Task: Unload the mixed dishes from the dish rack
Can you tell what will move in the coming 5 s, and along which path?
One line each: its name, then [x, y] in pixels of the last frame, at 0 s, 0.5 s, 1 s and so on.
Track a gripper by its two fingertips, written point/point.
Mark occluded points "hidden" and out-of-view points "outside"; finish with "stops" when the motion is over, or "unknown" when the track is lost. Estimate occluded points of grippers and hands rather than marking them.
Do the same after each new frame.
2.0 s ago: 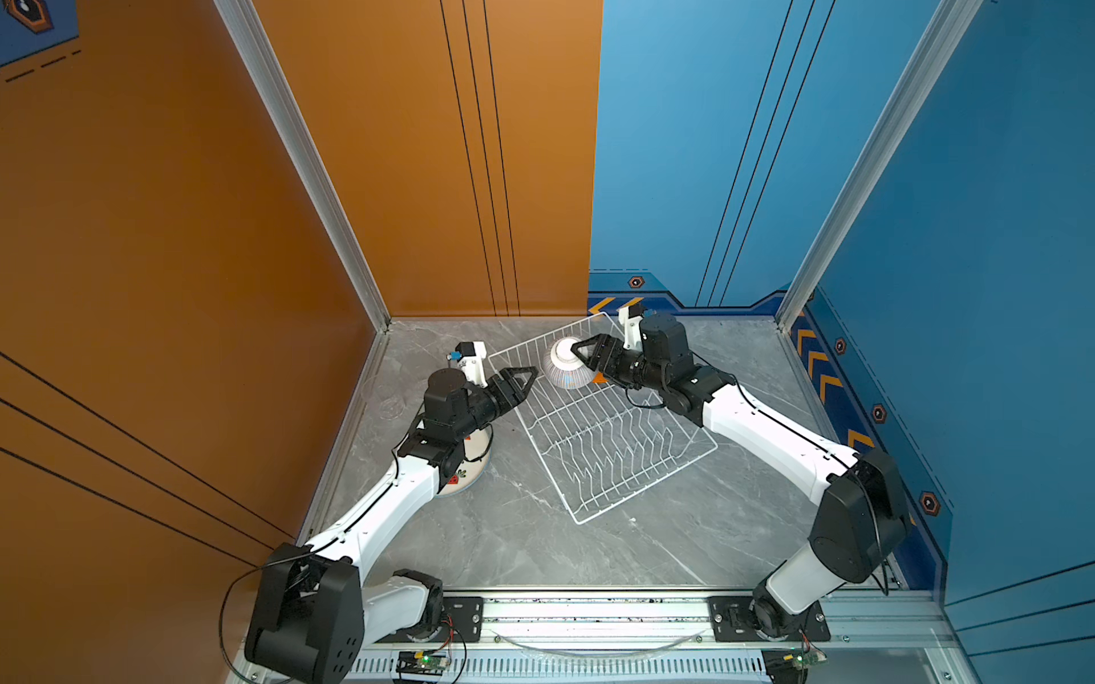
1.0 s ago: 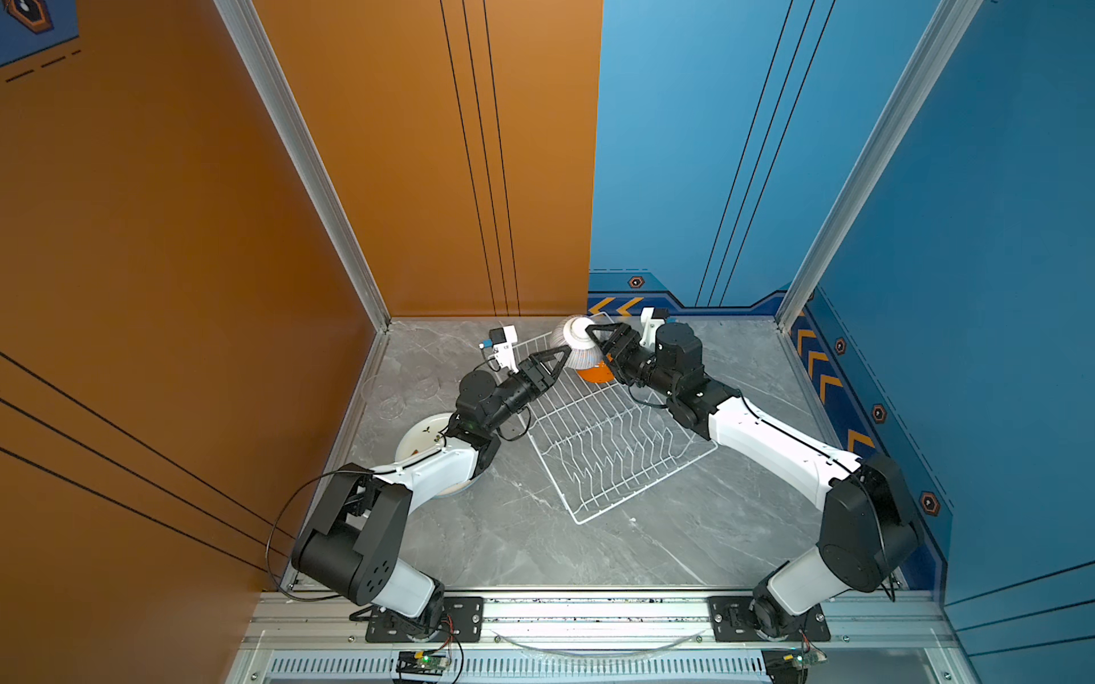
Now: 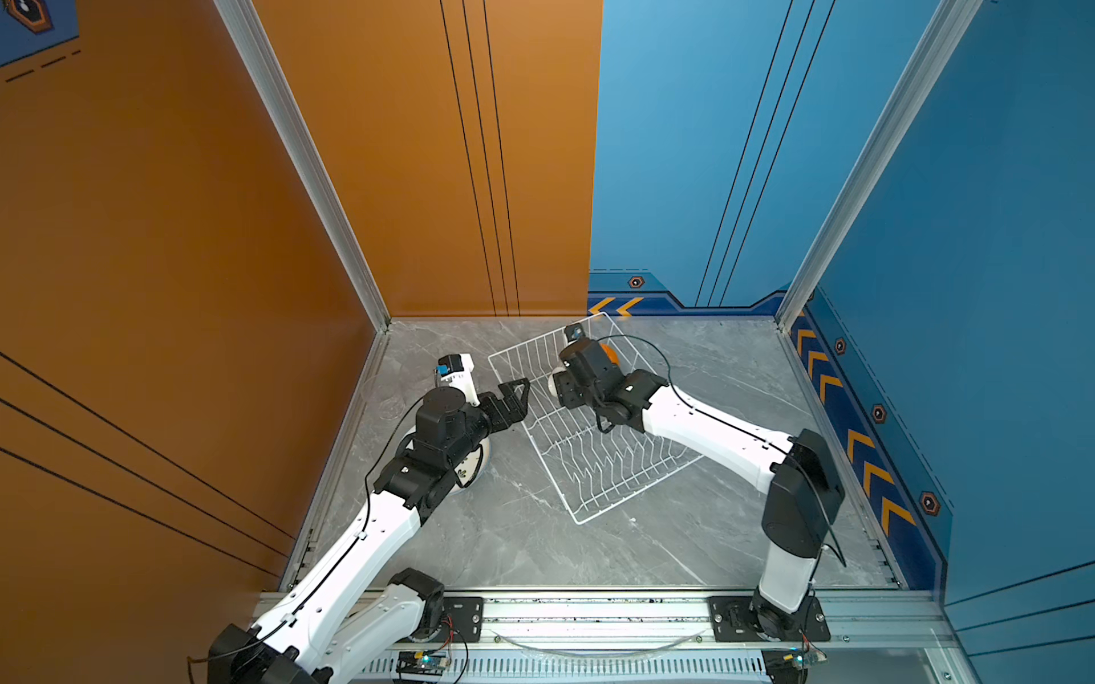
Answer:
robot's left gripper: [492, 394]/[527, 382] [478, 397]/[514, 383] [473, 399]/[509, 384] [484, 402]/[517, 386] [499, 399]/[530, 384] [491, 395]/[524, 382] [490, 397]/[522, 383] [488, 405]/[522, 391] [516, 377]/[544, 367] [541, 393]/[562, 391] [550, 399]/[555, 399]
robot's right gripper: [560, 379]/[590, 370] [552, 391]/[576, 375] [554, 390]/[579, 376] [562, 384]/[589, 374] [572, 362]/[602, 357] [563, 385]/[590, 375] [551, 394]/[586, 381] [550, 387]/[585, 385] [573, 376]/[606, 381] [610, 392]/[648, 396] [628, 402]/[666, 407]

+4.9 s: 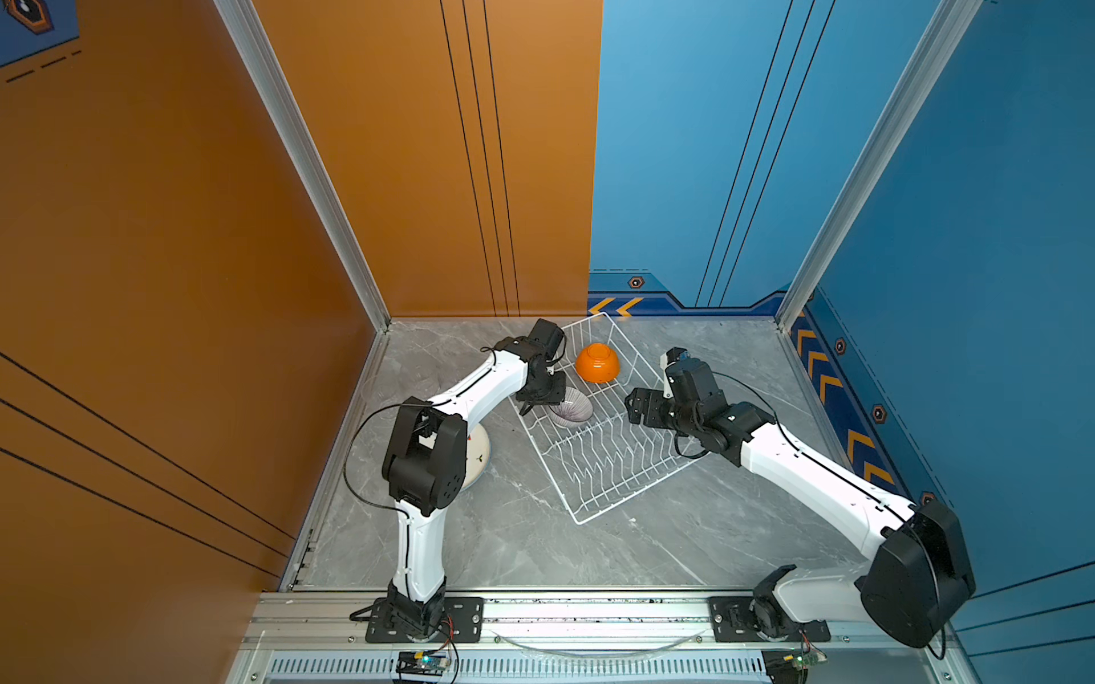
pink striped bowl: [570, 405] [571, 405] [527, 402] [501, 452] [499, 485] stops
robot's left gripper: [546, 399]/[559, 399] [548, 401]/[552, 401] [519, 362]/[523, 362] [464, 471]/[468, 470] [470, 489]/[474, 489] [474, 483]/[477, 482] [463, 478]/[500, 469] [493, 395]/[532, 383] [558, 359]/[594, 347] [571, 353]/[603, 340] [573, 360]/[605, 347]
robot's right gripper: [626, 401]/[665, 406] [635, 404]/[674, 410] [639, 402]/[678, 407] [637, 405]/[676, 409] [627, 411]/[666, 414] [625, 415]/[663, 418] [619, 409]/[657, 412] [612, 381]/[649, 387] [651, 376]/[687, 388] [688, 396]/[725, 411] [703, 413]/[742, 429]

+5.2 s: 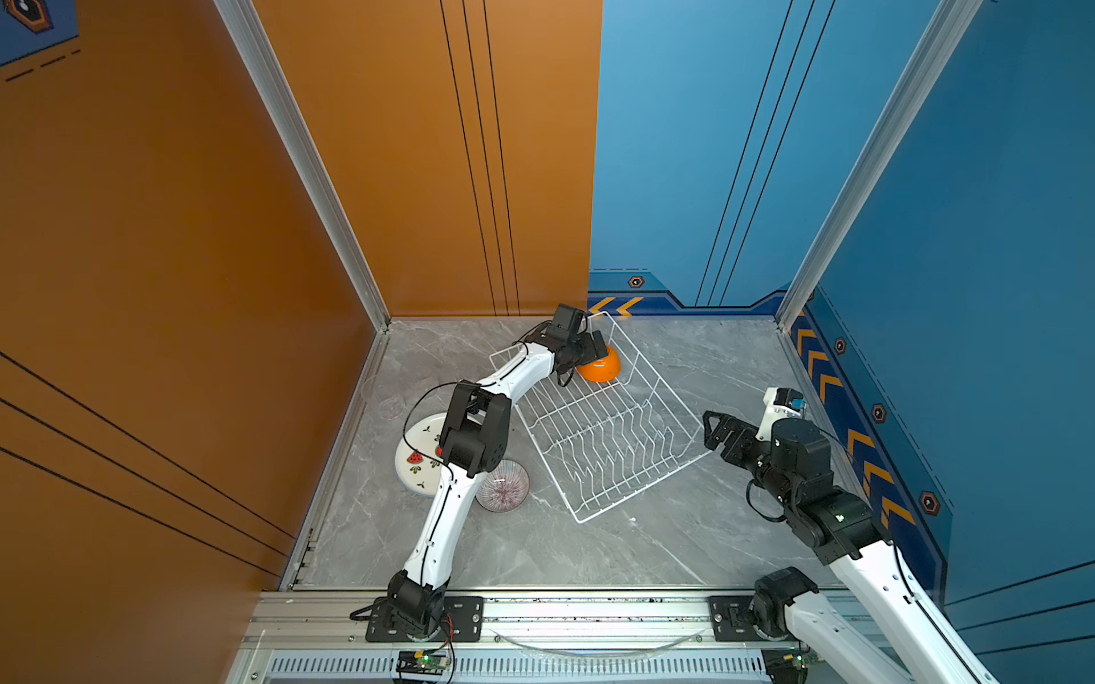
orange bowl with white interior: [599, 363] [604, 364] [609, 368] [610, 363] [610, 358] [605, 355] [595, 357] [577, 364] [558, 373] hidden [501, 479]
robot's left gripper: [575, 360]/[607, 347] [583, 362]/[614, 348] [589, 360]/[621, 345] [597, 350]/[624, 336] [604, 351]/[620, 341] [609, 342]/[615, 338] [607, 348]/[610, 346] [596, 345]/[599, 343] [565, 364]/[569, 364] [501, 431]/[505, 431] [508, 473]/[513, 473]
robot's right gripper: [706, 415]/[745, 432] [713, 417]/[753, 435] [713, 418]/[753, 437] [712, 418]/[752, 438] [714, 421]/[754, 441] [717, 422]/[757, 443] [719, 422]/[759, 442] [717, 422]/[757, 442] [701, 433]/[739, 451] [699, 436]/[737, 453] [698, 444]/[736, 462]

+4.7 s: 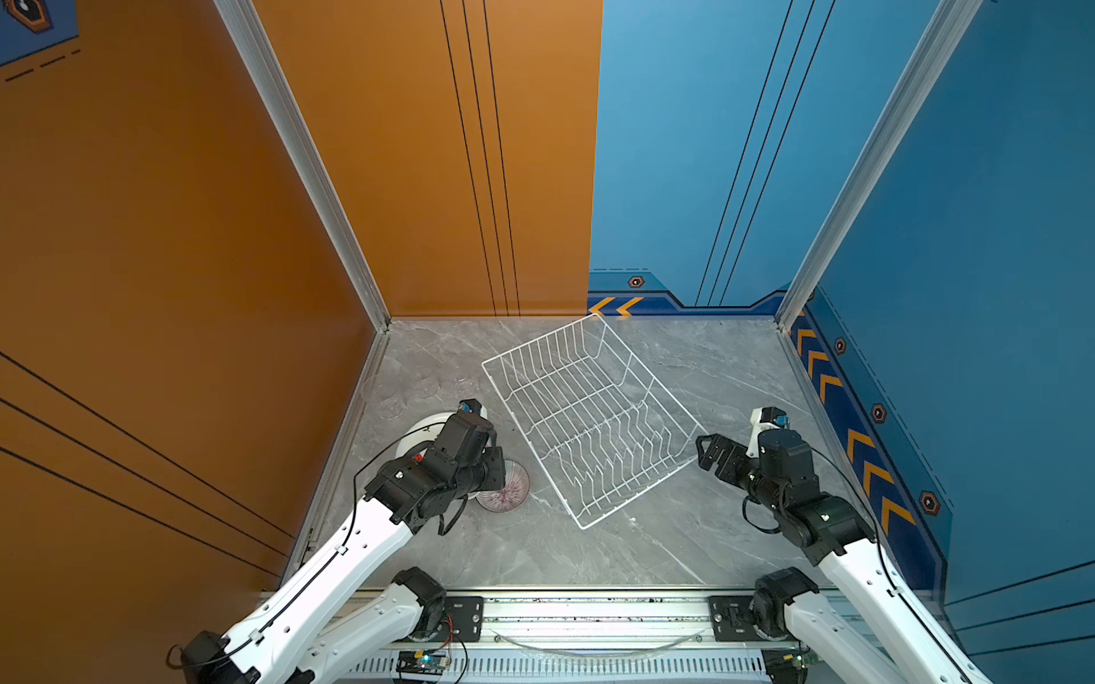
robot's left gripper: [494, 463]/[499, 462] [514, 476]/[519, 476] [518, 478]/[522, 479] [510, 478]/[524, 479] [478, 469]/[524, 467] [410, 454]/[458, 438] [386, 450]/[431, 431] [398, 437]/[440, 421] [396, 428]/[437, 413] [404, 421]/[446, 409] [426, 416]/[467, 412]
robot's right gripper: [698, 441]/[737, 458] [699, 446]/[737, 463] [700, 447]/[739, 465] [699, 448]/[738, 466] [703, 444]/[744, 463] [744, 429]/[790, 451] [757, 426]/[801, 449] [761, 423]/[804, 448] [757, 409]/[799, 433] [750, 404]/[792, 424] [721, 410]/[764, 420]

